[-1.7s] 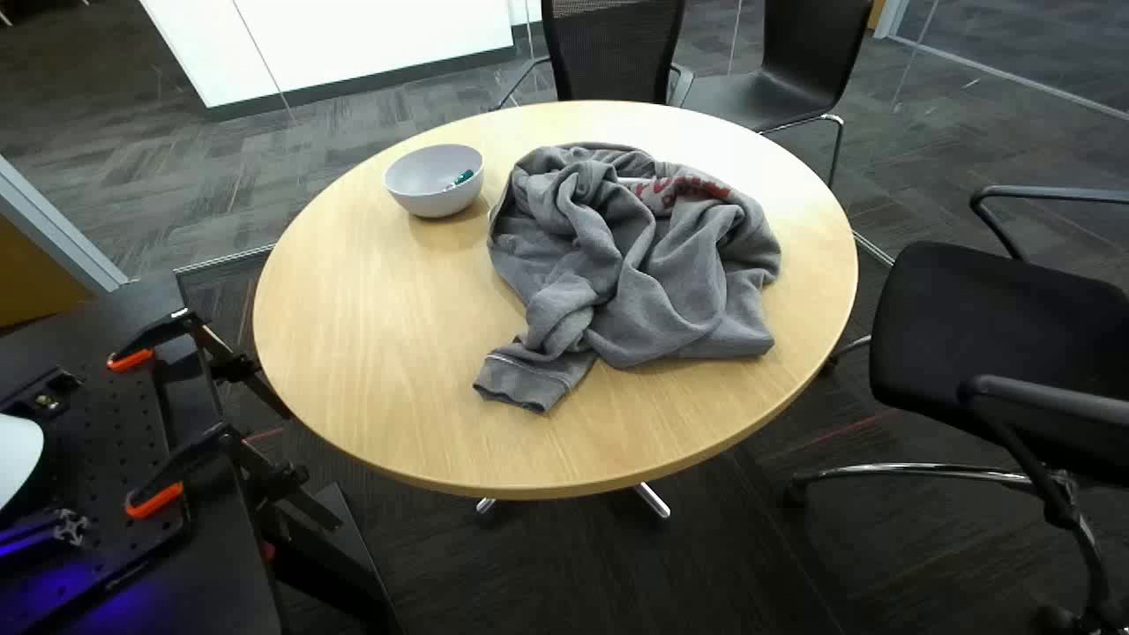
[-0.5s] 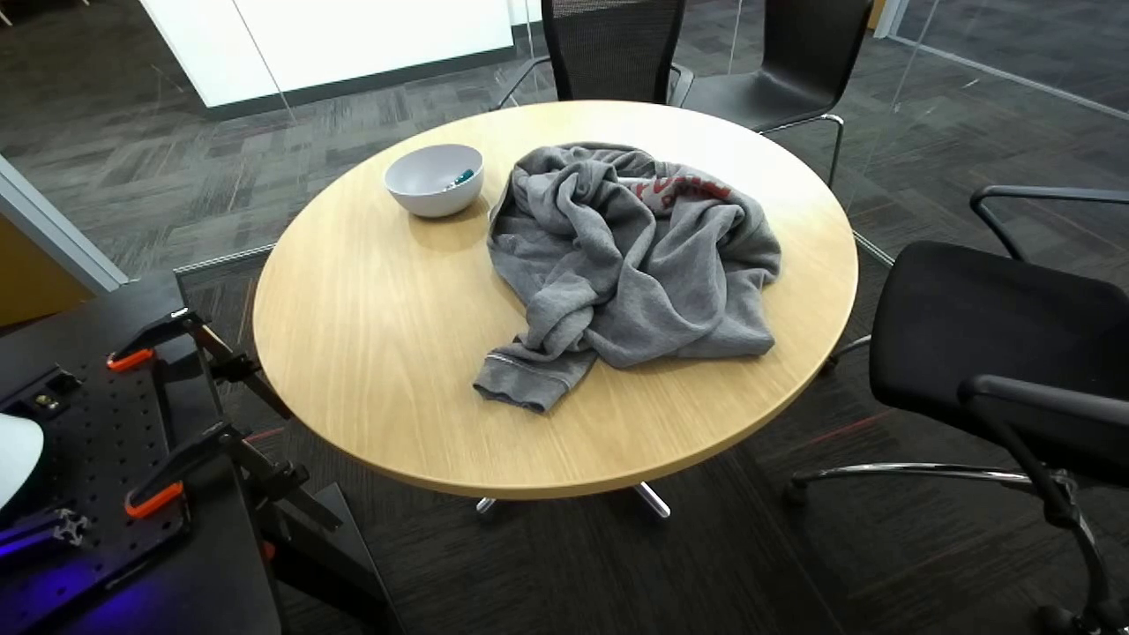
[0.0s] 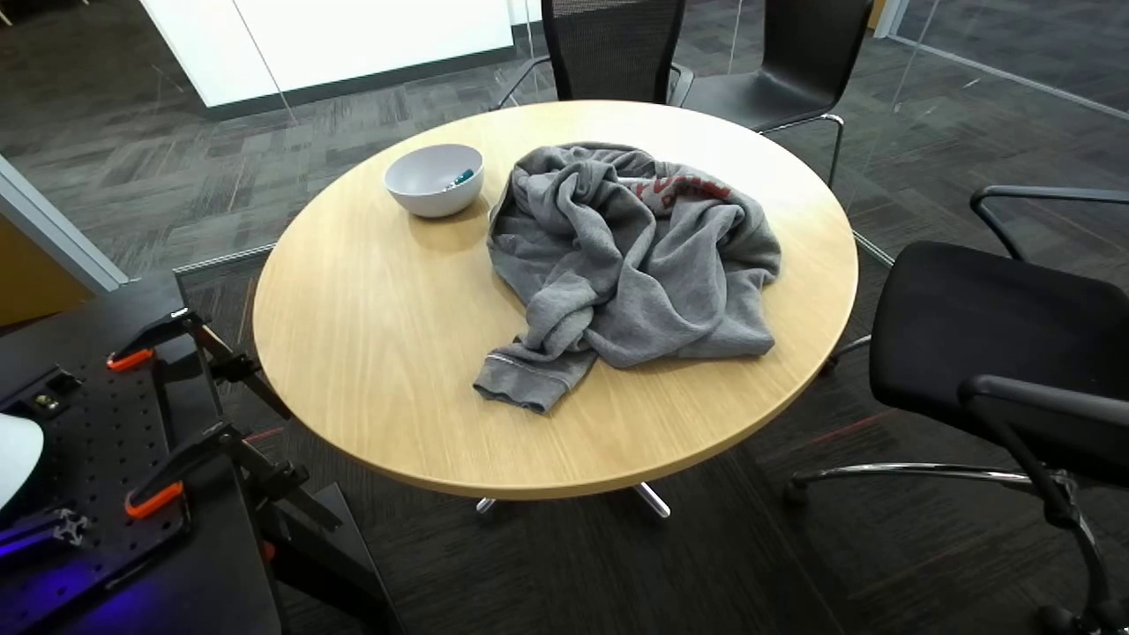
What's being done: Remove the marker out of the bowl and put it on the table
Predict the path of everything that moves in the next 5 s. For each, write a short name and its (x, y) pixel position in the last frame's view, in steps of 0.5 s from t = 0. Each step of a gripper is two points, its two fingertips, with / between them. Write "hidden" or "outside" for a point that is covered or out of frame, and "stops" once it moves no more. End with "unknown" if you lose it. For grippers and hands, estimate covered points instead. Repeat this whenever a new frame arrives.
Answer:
gripper: outside outside outside/(302, 2) (371, 53)/(322, 56) (398, 97)/(350, 101) (410, 130)/(364, 131) (411, 130)/(365, 131) (422, 140)/(377, 140) (439, 157)/(396, 155) (454, 171)/(412, 168) (461, 181)/(420, 177)

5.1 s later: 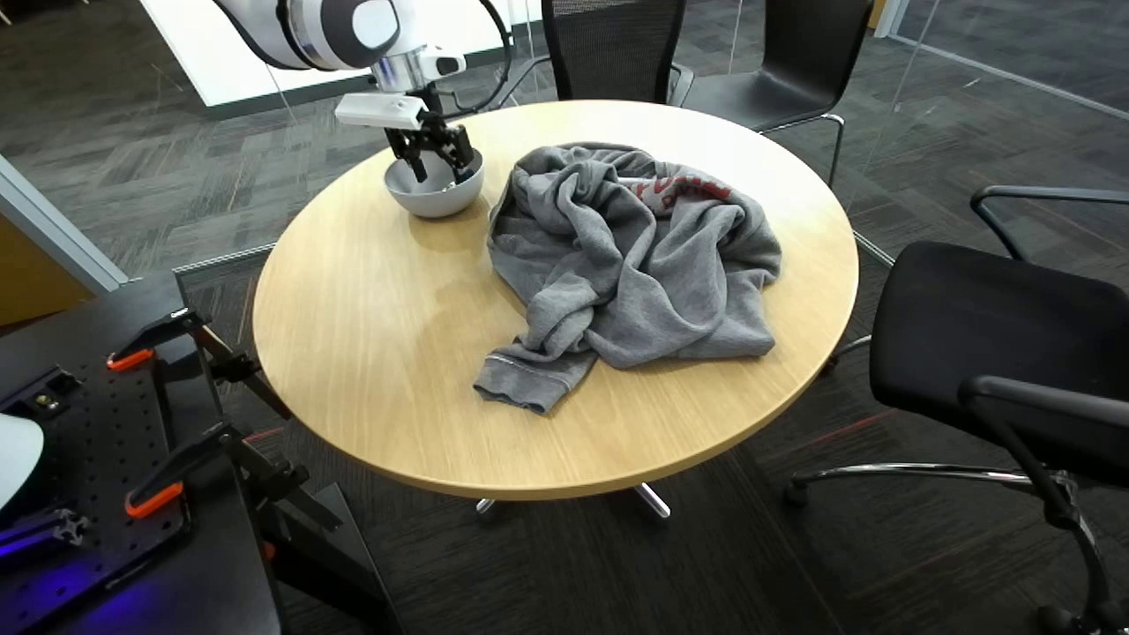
green-capped marker: (452, 185) (450, 173) (448, 160) (444, 146) (412, 125) (384, 153) (370, 196) (373, 235) (395, 262) (408, 277) (414, 271)
gripper: (462, 184)/(424, 179) (456, 191)/(441, 189) (456, 183)/(448, 182) (455, 143)/(447, 142) (425, 118)/(417, 117) (393, 153)/(389, 150) (384, 198)/(385, 194) (380, 243)/(383, 237) (409, 269)/(411, 262) (417, 283)/(420, 272) (415, 287)/(423, 253)

